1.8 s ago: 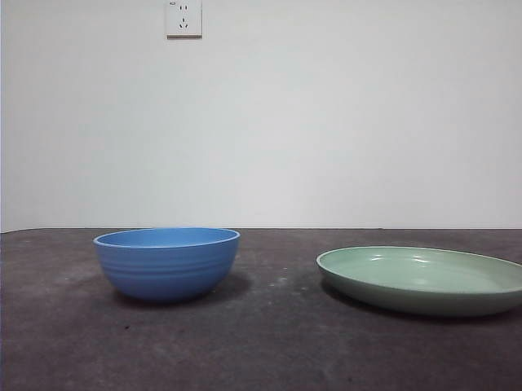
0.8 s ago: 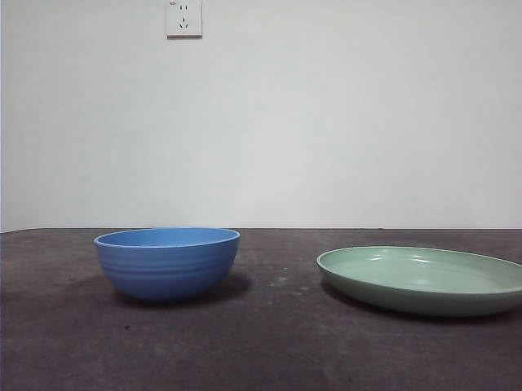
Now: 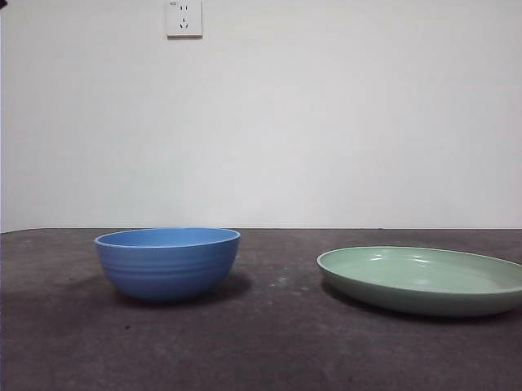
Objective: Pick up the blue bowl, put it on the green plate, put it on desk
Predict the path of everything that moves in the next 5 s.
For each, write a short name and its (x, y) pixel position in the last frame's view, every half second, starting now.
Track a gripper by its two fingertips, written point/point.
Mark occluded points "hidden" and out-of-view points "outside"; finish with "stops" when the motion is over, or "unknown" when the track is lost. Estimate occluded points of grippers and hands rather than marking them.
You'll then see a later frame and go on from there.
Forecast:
blue bowl: (166, 264) (166, 264) (166, 264) (166, 264) (166, 264) (166, 264) (166, 264) (166, 264) (166, 259) (218, 175) (287, 122)
left gripper: outside outside outside (23, 86)/(77, 35) (73, 173)/(130, 149) (78, 240)/(134, 227) (91, 259)/(134, 249) (103, 255)/(121, 250) (106, 253)/(119, 250) (156, 172)/(167, 168) (223, 132)/(233, 127)

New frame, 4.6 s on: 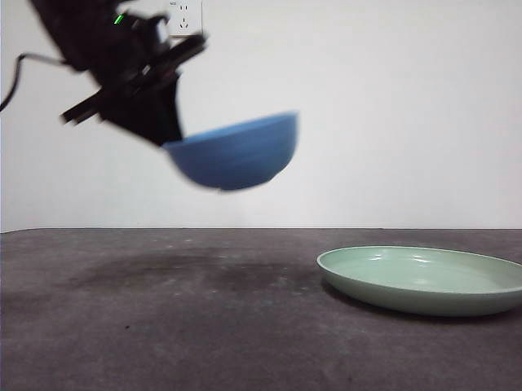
blue bowl: (232, 152) (303, 115) (382, 166) (402, 218) (416, 252) (418, 257) stops
left gripper: (170, 150)/(180, 147) (238, 128)/(249, 122) (316, 176)/(326, 171) (333, 217)/(343, 214) (342, 244)/(356, 240) (340, 246)/(364, 240) (331, 190)/(362, 182) (281, 35)/(308, 20) outside outside outside

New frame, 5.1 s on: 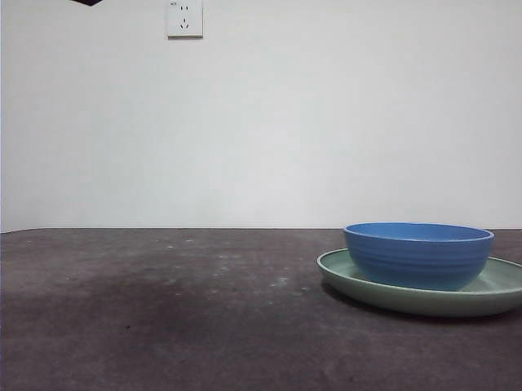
blue bowl: (418, 257) (418, 257) (418, 257) (418, 257) (418, 257) (416, 257) (391, 195) (316, 164) (252, 228) (242, 250) (241, 255)
green plate: (424, 281) (424, 281) (424, 281) (424, 281) (424, 281) (422, 280) (400, 218) (320, 189) (256, 253) (246, 274) (245, 278)
right gripper: outside outside outside (496, 212)/(520, 226) (493, 257)/(520, 268) (498, 275)/(513, 279) (474, 211)/(484, 215) (397, 187)/(406, 190) (338, 243)/(347, 246) (330, 259)/(342, 263) (345, 214)/(372, 229)

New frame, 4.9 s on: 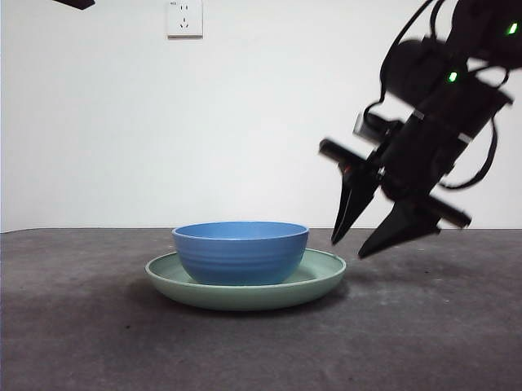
right gripper: (334, 244)/(360, 257) (392, 100)/(418, 123) outside outside outside outside outside outside outside outside outside

